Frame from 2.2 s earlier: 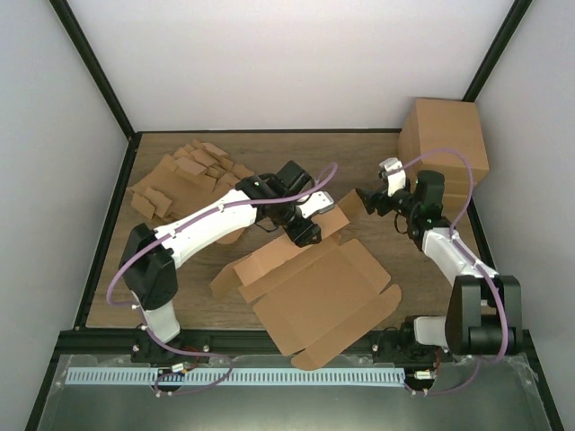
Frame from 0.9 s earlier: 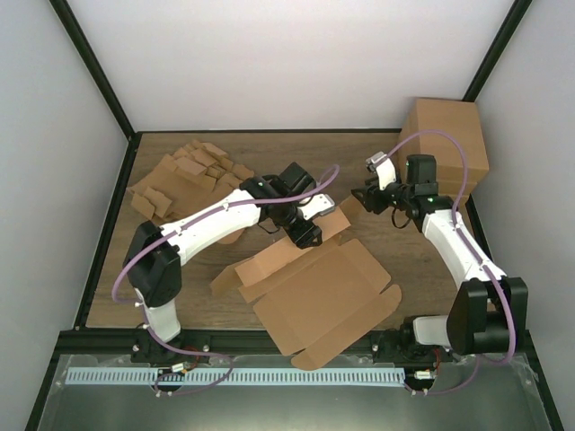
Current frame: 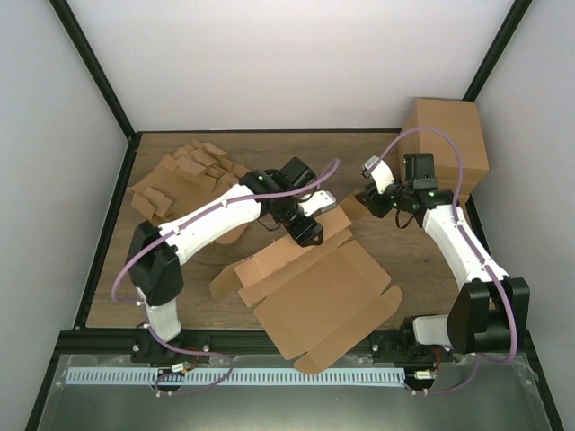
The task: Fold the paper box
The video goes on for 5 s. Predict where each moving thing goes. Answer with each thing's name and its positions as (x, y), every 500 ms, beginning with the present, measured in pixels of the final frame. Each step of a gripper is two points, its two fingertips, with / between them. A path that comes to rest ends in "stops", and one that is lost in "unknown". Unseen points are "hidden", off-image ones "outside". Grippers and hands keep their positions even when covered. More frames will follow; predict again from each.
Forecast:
brown cardboard box: (313, 286) (312, 282) (298, 266) (289, 267) stops
robot's left gripper: (308, 227)/(320, 242) (305, 220)/(318, 233) (280, 211)/(294, 221) (272, 217)/(287, 226) stops
robot's right gripper: (357, 197)/(365, 189) (349, 190)/(349, 190) (337, 182)/(343, 178) (335, 208)/(335, 208) (321, 218)/(321, 218) (315, 217)/(315, 217) (304, 222)/(304, 222) (297, 230)/(297, 230) (302, 222)/(304, 221) (321, 207)/(326, 205) (318, 188)/(332, 172)

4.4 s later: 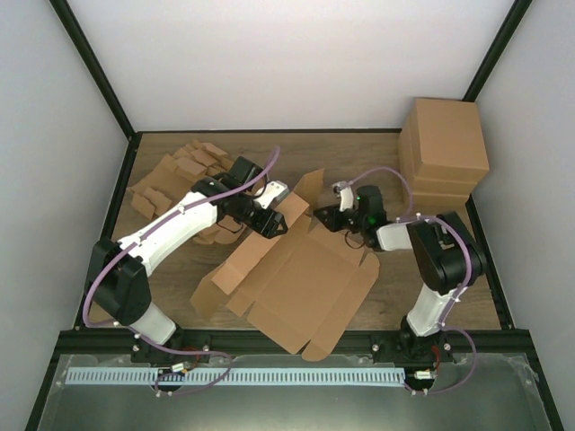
robot's right gripper: (315, 212)/(319, 211) (319, 191)/(333, 177) (313, 182)/(318, 169) (320, 197)/(321, 194) (318, 198)/(318, 198) (319, 198)/(319, 198) (319, 211)/(319, 211) (306, 224)/(308, 223) (302, 230)/(317, 223) (322, 220)/(342, 208) (328, 219)/(336, 208)

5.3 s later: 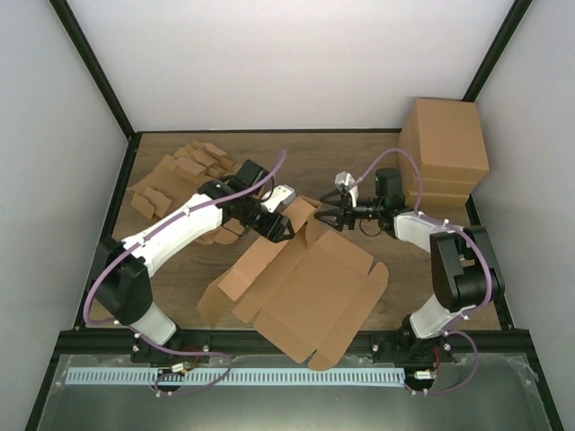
brown cardboard box: (295, 280) (296, 284) (298, 288) (301, 292) (303, 295) (300, 294) (283, 294) (280, 295) stops
robot's left gripper: (279, 226)/(293, 236) (280, 229)/(294, 238) (278, 230)/(292, 236) (280, 223)/(297, 231) (284, 220)/(299, 228) (282, 216)/(298, 224) (272, 218)/(287, 223) (271, 223)/(286, 227) stops
robot's right gripper: (315, 216)/(320, 200) (305, 232)/(309, 215) (301, 232)/(306, 215) (298, 236)/(303, 219) (292, 236)/(296, 222) (291, 225)/(292, 223) (286, 229)/(292, 222) (286, 229)/(286, 229) (283, 230)/(291, 223) (280, 228)/(288, 221) (285, 239)/(294, 229)

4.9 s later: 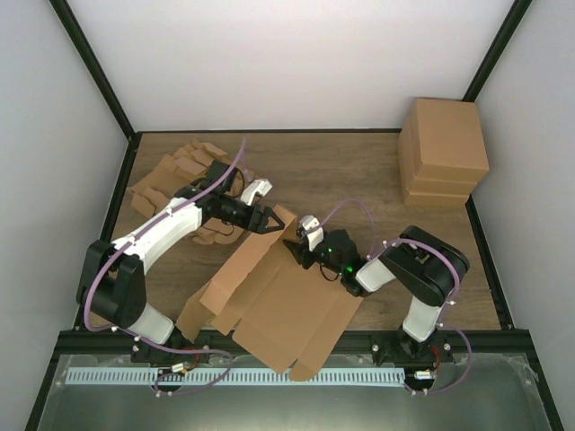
brown cardboard box: (277, 295) (274, 292) (270, 288) (294, 263) (299, 226) (306, 202) (301, 185) (295, 191) (294, 201) (292, 208) (291, 210)
robot's left gripper: (269, 222)/(283, 226) (268, 222)/(282, 226) (263, 216)/(281, 222) (222, 168)/(252, 180) (191, 186)/(223, 191) (233, 215)/(256, 213) (256, 197)/(257, 197) (255, 196)/(256, 196) (254, 197)/(254, 197) (254, 208)/(254, 208) (252, 207)/(254, 208)
robot's right gripper: (285, 240)/(295, 231) (283, 232)/(288, 227) (290, 224)/(290, 224) (333, 212)/(333, 212) (356, 203)/(357, 203) (355, 197)/(355, 197) (350, 191)/(357, 200) (338, 204)/(354, 213) (347, 197)/(370, 192) (343, 204)/(362, 198) (357, 184)/(369, 189)

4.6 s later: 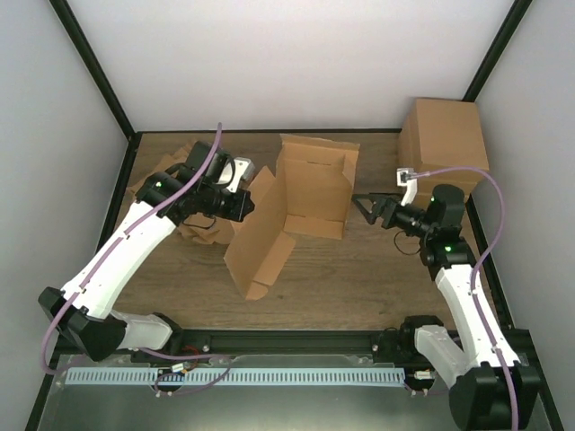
robot's left gripper: (251, 207)/(253, 207) (253, 208)/(255, 208) (253, 207)/(263, 211) (230, 148)/(250, 148) (259, 165)/(274, 160) (276, 174)/(289, 170) (276, 173)/(289, 169) (276, 173)/(289, 169) (271, 170)/(286, 165) (248, 156)/(271, 157) (251, 175)/(279, 192)
robot's right gripper: (353, 197)/(369, 195) (357, 180)/(368, 187) (354, 172)/(365, 178) (353, 174)/(364, 179) (352, 175)/(362, 180) (351, 176)/(362, 180) (357, 177)/(374, 179) (360, 154)/(379, 150) (332, 169)/(351, 162) stops

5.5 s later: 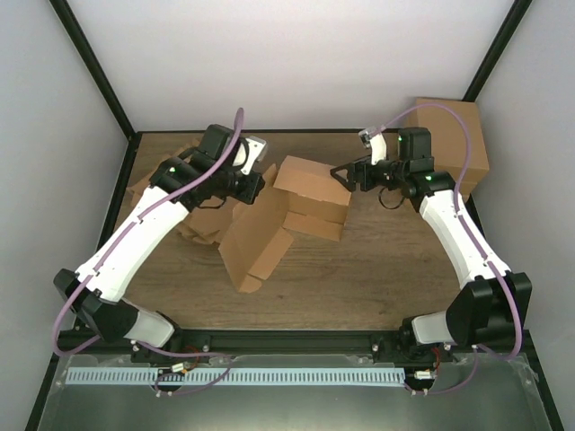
brown cardboard box: (284, 215) (282, 217) (281, 217) (280, 217) (283, 215) (297, 197) (306, 206) (301, 228) (299, 235) (287, 217) (281, 209)
robot's left gripper: (257, 181)/(262, 184) (264, 181)/(270, 183) (266, 181)/(270, 183) (266, 180)/(270, 182) (266, 178)/(273, 181) (213, 121)/(237, 135) (191, 135)/(223, 146) (224, 199)/(255, 210) (224, 201)/(255, 211) (217, 200)/(250, 209) (193, 202)/(226, 200)
robot's right gripper: (331, 172)/(350, 164) (316, 184)/(334, 159) (307, 196)/(321, 170) (312, 188)/(322, 170) (319, 176)/(322, 170) (334, 160)/(334, 159) (339, 213)/(339, 213) (339, 233)/(342, 233) (333, 235)/(338, 234) (333, 239)/(343, 236) (331, 215)/(352, 212)

